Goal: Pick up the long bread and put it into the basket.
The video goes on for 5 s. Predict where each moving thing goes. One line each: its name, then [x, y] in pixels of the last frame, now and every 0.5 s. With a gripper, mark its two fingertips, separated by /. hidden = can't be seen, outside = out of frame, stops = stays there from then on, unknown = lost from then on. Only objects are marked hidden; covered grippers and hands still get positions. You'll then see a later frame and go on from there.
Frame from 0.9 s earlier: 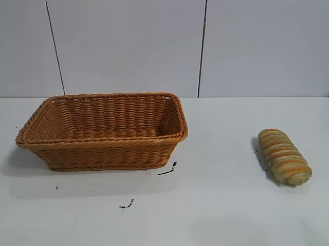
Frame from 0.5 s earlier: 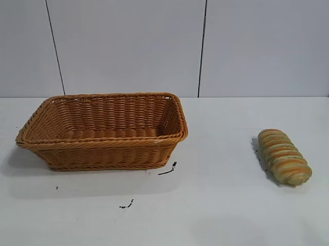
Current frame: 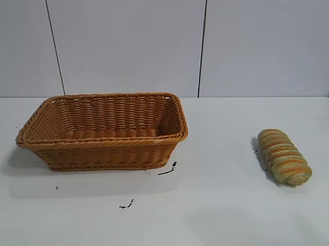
long striped bread: [284, 157] [284, 157] [284, 157] [284, 157] [284, 157] [285, 157] [283, 109] [241, 79] [173, 86] [108, 93] [104, 108]
black robot gripper: outside outside [299, 98]/[327, 97] [268, 136]/[307, 135] [254, 153]/[297, 151] [262, 154]/[290, 149] [266, 105]/[284, 99] [224, 78]/[241, 71] [158, 87]/[172, 80] [95, 97]/[105, 90] [90, 113]/[102, 105]

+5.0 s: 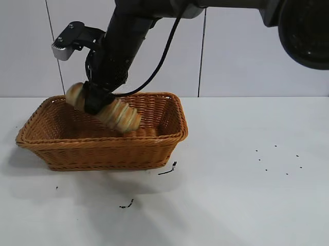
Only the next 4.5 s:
long striped bread: [104, 108] [89, 135] stops
black robot gripper: [90, 113]/[102, 105] [85, 113]/[102, 103] [117, 61]/[157, 54] [209, 54]/[250, 51] outside outside outside outside outside outside

